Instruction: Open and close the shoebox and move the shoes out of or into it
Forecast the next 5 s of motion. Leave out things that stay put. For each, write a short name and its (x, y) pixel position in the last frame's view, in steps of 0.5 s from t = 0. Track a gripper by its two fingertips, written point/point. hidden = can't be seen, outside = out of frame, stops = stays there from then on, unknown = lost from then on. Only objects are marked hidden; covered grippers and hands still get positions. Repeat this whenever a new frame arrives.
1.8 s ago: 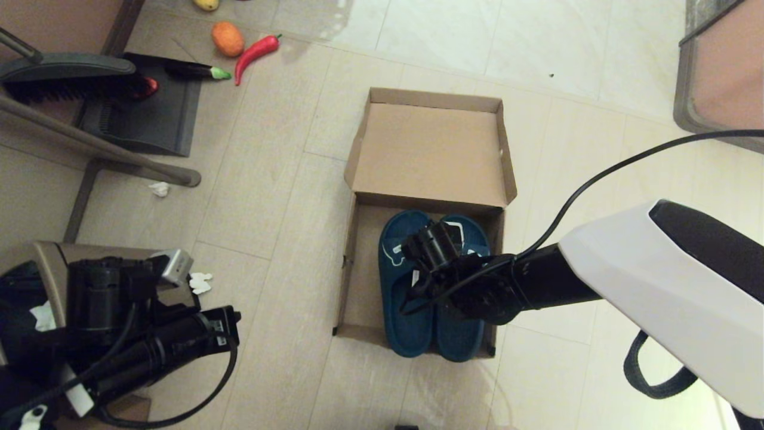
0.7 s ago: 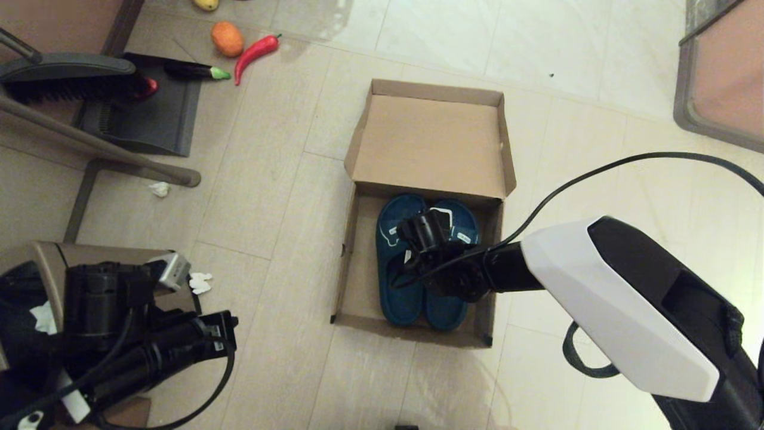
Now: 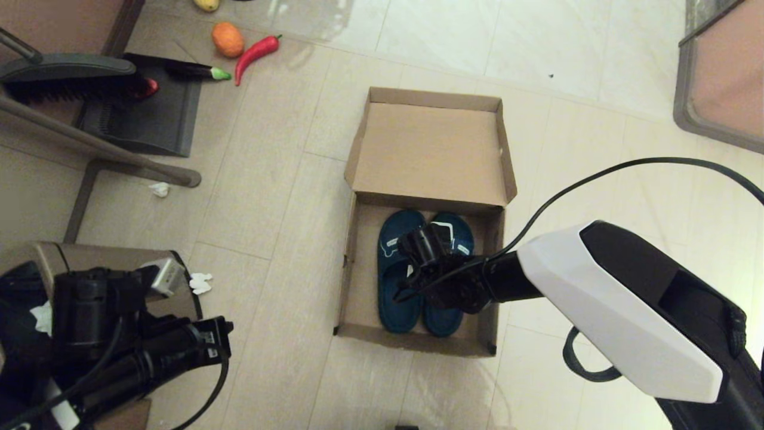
cardboard shoebox with hinged lid: (426, 221) (426, 221) (426, 221) (426, 221) (426, 221) (426, 221) (426, 222) (427, 226) (423, 246) (421, 259) (421, 259)
dark blue slipper: (402, 270) (402, 270) (402, 270) (402, 270) (402, 270) (402, 270) (403, 271) (406, 275) (401, 294) (398, 306) (398, 306)
dark blue slipper: (448, 274) (448, 274) (448, 274) (448, 274) (448, 274) (448, 274) (449, 274) (452, 277) (448, 296) (445, 309) (445, 309)
robot's left gripper: (223, 319)/(225, 319) (223, 317)/(225, 316) (254, 289)/(256, 289) (300, 236)/(301, 235) (326, 172)/(327, 171) (344, 198)/(345, 197) (351, 213)/(352, 212) (356, 226)/(357, 225) (353, 247)/(354, 246) (338, 270)/(339, 269) (328, 225)/(329, 224)
robot's right gripper: (420, 270)/(439, 272) (420, 286)/(455, 289) (460, 273)/(462, 273) (546, 242)/(548, 242) (537, 214)/(538, 214) (510, 211)/(511, 212) (506, 207)/(506, 208) (498, 208)/(499, 209) (496, 235)/(497, 236) (510, 244)/(510, 245) (518, 215)/(518, 216)

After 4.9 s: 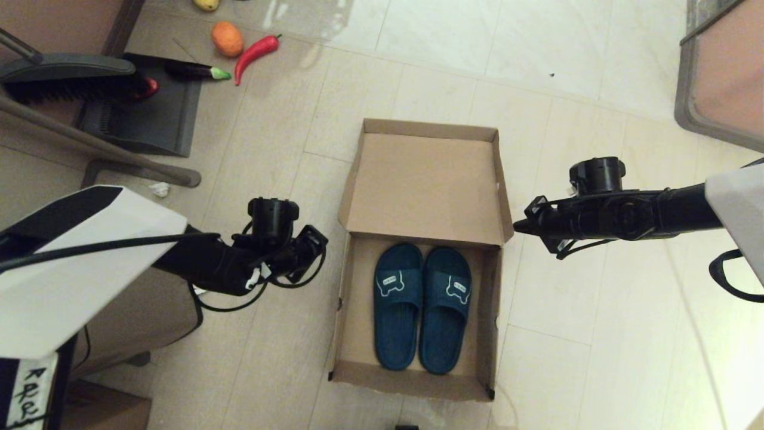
cardboard shoebox with hinged lid: (421, 259) (421, 259) (422, 258) (431, 253) (442, 242) (447, 228) (455, 220) (466, 216) (474, 215) (479, 223) (475, 256)
dark blue slipper: (398, 306) (398, 306) (398, 305) (406, 306) (416, 306) (421, 301) stops
dark blue slipper: (445, 309) (445, 309) (446, 309) (454, 308) (465, 306) (470, 300) stops
robot's left gripper: (325, 245)/(326, 244) (341, 185)/(342, 184) (356, 192)/(357, 191) (366, 194)/(367, 193) (373, 194)/(374, 193) (373, 185)/(373, 184) (381, 178)/(381, 177) (388, 170)/(389, 169) (394, 161)/(395, 159) (391, 151)/(392, 150) (373, 143)/(374, 141)
robot's right gripper: (518, 223)/(519, 224) (511, 201)/(511, 202) (500, 194)/(501, 195) (495, 193)/(495, 194) (496, 188)/(496, 190) (522, 173)/(522, 174) (526, 166)/(526, 168) (546, 150)/(546, 151) (576, 136)/(576, 138) (592, 144)/(591, 146) (611, 173)/(610, 176)

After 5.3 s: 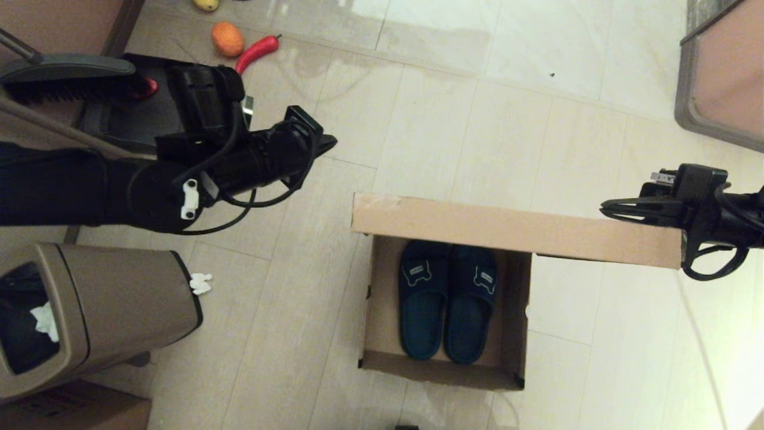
cardboard shoebox with hinged lid: (472, 285) (459, 313) (449, 308) stops
robot's left gripper: (341, 131)/(342, 129) (357, 109)/(358, 107) (357, 200)/(359, 200) (283, 301)/(285, 301) (154, 396)/(156, 396) outside outside outside stops
robot's right gripper: (624, 206)/(623, 208) (656, 266)/(655, 269) (694, 279)/(691, 281) (732, 364)/(728, 364) (758, 429)/(754, 428) (734, 391)/(730, 391) (723, 388)/(720, 389) (693, 362)/(692, 363) outside outside outside

